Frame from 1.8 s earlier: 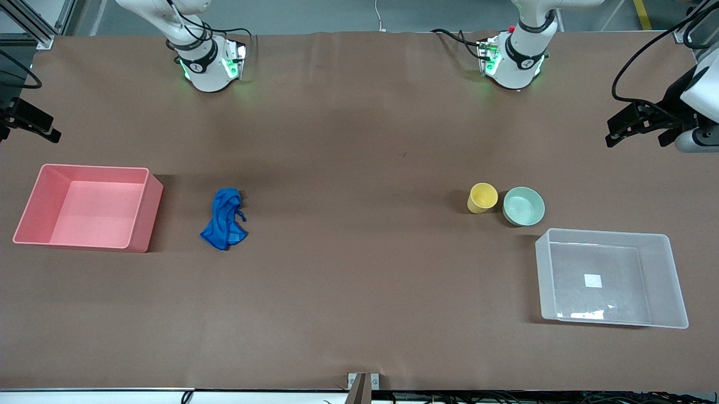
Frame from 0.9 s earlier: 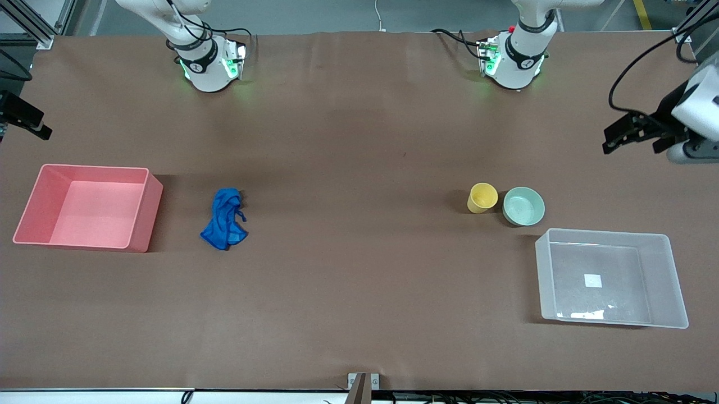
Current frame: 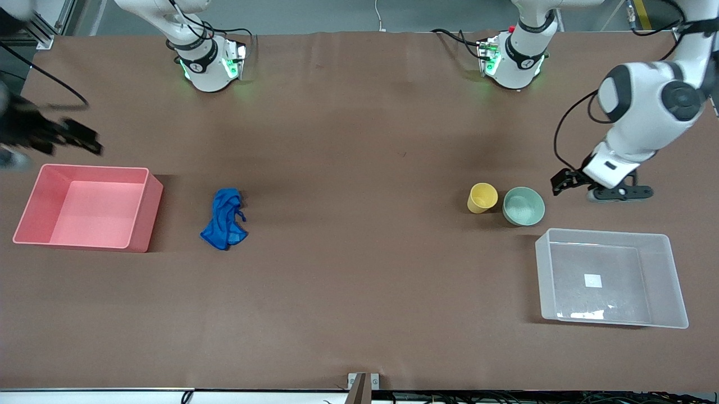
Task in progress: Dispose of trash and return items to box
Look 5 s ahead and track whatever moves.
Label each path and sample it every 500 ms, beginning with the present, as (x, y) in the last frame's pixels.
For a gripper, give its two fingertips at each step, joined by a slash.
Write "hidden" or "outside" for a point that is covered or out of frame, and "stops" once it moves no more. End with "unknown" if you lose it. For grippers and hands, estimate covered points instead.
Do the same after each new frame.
blue cloth: (225, 221) (225, 221) (225, 221) (225, 219) (191, 209) (109, 194) (82, 194) (111, 203) stops
mint green bowl: (524, 206) (524, 206) (524, 206) (529, 194) (555, 200) (584, 243) (588, 275) (580, 283) stops
robot's left gripper: (554, 193)/(587, 192) (533, 201)/(561, 200) (534, 207)/(546, 206) (543, 205)/(544, 205) (573, 188)/(574, 188) (600, 252)/(602, 251) (615, 278)/(617, 278) (600, 281)/(607, 281) (614, 276)/(648, 275) (618, 211)/(660, 213) (564, 160)/(603, 163)
robot's right gripper: (57, 153)/(101, 153) (145, 208)/(178, 207) (196, 219)/(225, 217) (214, 219)/(228, 218) (201, 209)/(206, 209) (84, 185)/(89, 185) (79, 199)/(83, 198) (102, 201)/(109, 200) (79, 209)/(107, 206) (49, 194)/(84, 197) outside/(43, 137)

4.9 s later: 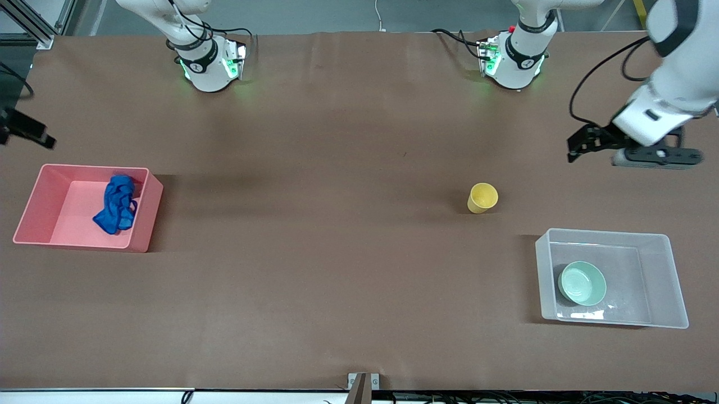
yellow cup: (482, 198) (482, 198) (482, 198) (481, 198) (490, 203) (531, 228) (581, 264) (595, 275) (591, 276) stops
robot's left gripper: (570, 160)/(610, 163) (522, 182)/(555, 185) (487, 197)/(514, 201) (483, 203)/(497, 205) (494, 202)/(495, 202) (545, 231)/(546, 231) (598, 276)/(599, 276) (599, 279)/(601, 279) (600, 283)/(619, 284) (630, 240)/(671, 248) (624, 157)/(674, 164)
robot's right gripper: (7, 140)/(50, 144) outside/(42, 133) outside/(34, 132) stops

